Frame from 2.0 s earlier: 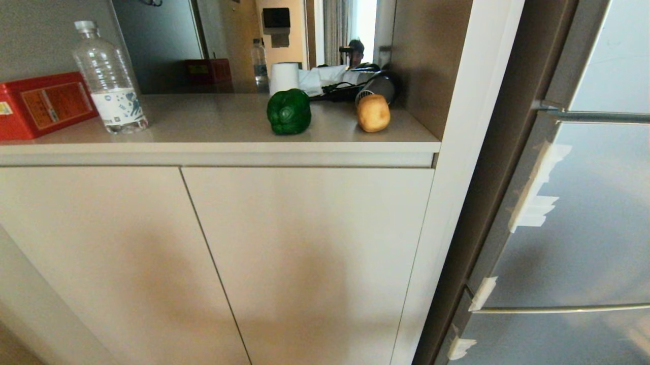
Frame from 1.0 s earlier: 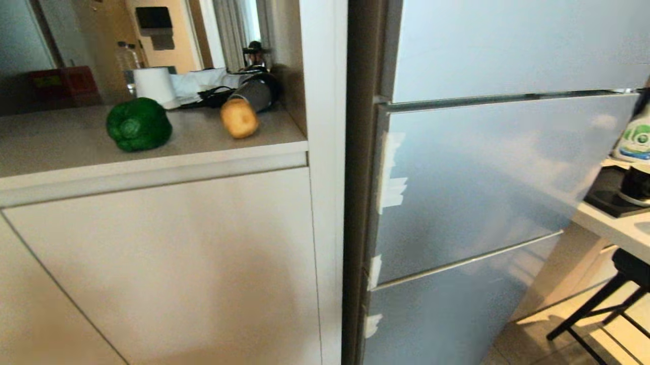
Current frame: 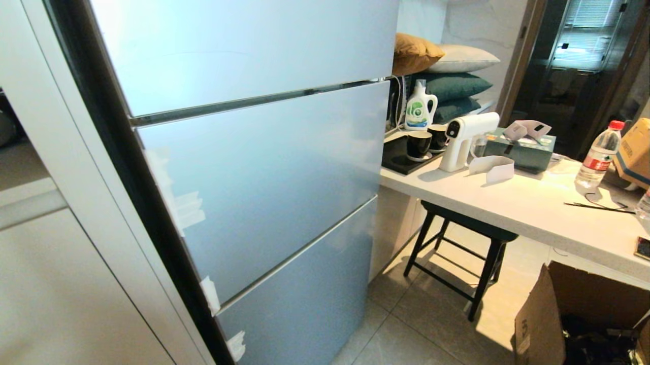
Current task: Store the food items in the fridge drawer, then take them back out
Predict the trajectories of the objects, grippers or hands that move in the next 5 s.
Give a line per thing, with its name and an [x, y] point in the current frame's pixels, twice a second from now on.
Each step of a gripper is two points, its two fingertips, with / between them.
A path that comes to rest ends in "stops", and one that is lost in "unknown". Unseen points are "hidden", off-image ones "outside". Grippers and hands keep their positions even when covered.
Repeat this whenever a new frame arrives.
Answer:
robot's left gripper: outside outside [52, 323]/[54, 323] [113, 235]/[115, 235] [122, 218]/[124, 217] [131, 201]/[133, 201] [142, 198]/[144, 198] [152, 192]/[154, 192] [166, 196]/[167, 196] [173, 203]/[175, 203] [185, 206]/[187, 206]

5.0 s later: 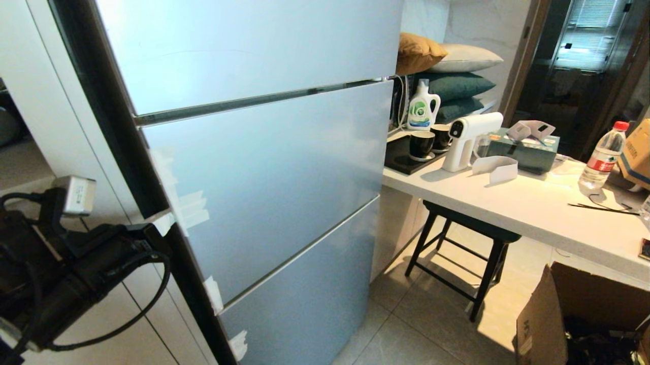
silver fridge middle door: [282, 185] [288, 189] [292, 191] [294, 191] [296, 193] [302, 197] [321, 205] [394, 211] [483, 204] [495, 180] [493, 171]
robot's left gripper: [185, 206]/[187, 206] [202, 212]/[204, 213] [209, 218]/[211, 218] [207, 224]/[209, 224] [210, 229]/[212, 229] [222, 234]/[223, 235] [246, 246]/[248, 247] [263, 258]/[264, 259] [234, 239]/[236, 240] [111, 198]/[114, 198] outside

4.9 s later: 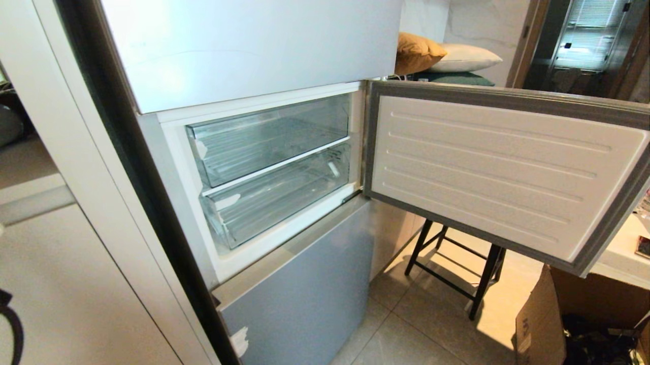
silver fridge middle door: [494, 170] [492, 172] [492, 172] [492, 172] [492, 172] [492, 172] [492, 172] [494, 165] [499, 153] [508, 125] [512, 112]
clear plastic fridge drawer: [278, 194] [278, 194] [278, 194] [278, 194] [278, 194] [278, 194] [278, 194] [278, 187] [277, 176] [272, 153] [270, 141]

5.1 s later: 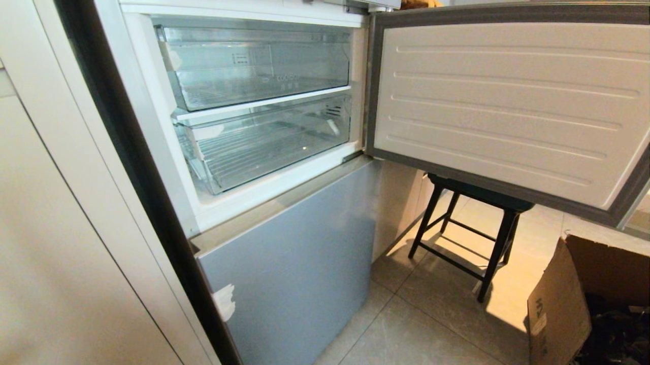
silver fridge middle door: [513, 109] [565, 112] [608, 121] [625, 130] stops
clear plastic fridge drawer: [269, 139] [340, 136] [437, 138] [489, 141] stops
robot's right gripper: outside outside outside outside outside [614, 234]/[616, 234] [535, 196]/[536, 196] [507, 183]/[507, 183] [506, 179]/[513, 179] [492, 173]/[522, 170] [487, 157]/[529, 151]

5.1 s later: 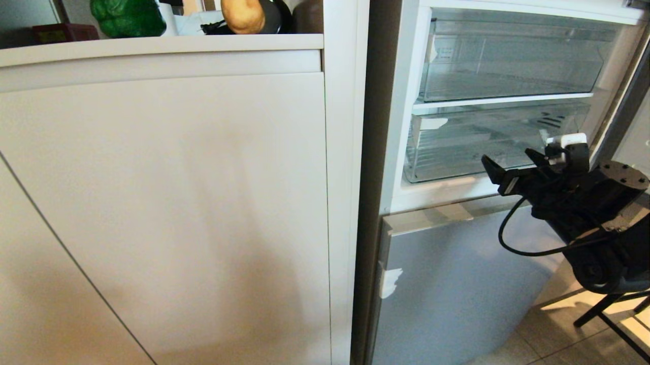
clear plastic fridge drawer: [493, 139] [493, 139] [493, 139] [493, 139] [493, 139] [493, 139] [493, 139] [496, 140] [499, 141] [504, 144] [506, 145]
robot's right gripper: [485, 155]/[528, 149] [479, 152]/[523, 146] [479, 144]/[524, 138] [483, 143]/[530, 136] [487, 133]/[534, 127] [487, 124]/[534, 118] [487, 121]/[534, 115] [489, 119]/[537, 113] [496, 118]/[547, 111] [500, 133]/[552, 126] [512, 137]/[567, 130]

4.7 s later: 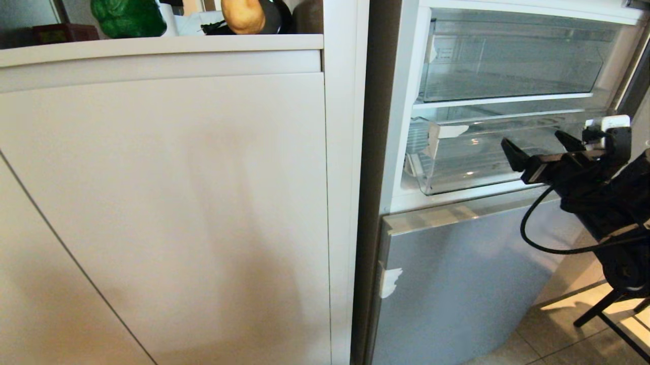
clear plastic fridge drawer: [506, 145] [506, 145] [506, 145] [506, 145] [507, 146] [512, 149] [520, 153] [529, 158] [536, 162] stops
robot's right gripper: [506, 138]/[559, 131] [510, 138]/[564, 131] [503, 133]/[555, 126] [503, 128]/[556, 122] [507, 127]/[560, 120] [514, 127]/[570, 120] [525, 132]/[583, 125] [538, 139]/[599, 131] [539, 161]/[601, 153] [563, 158]/[631, 149] [618, 156]/outside

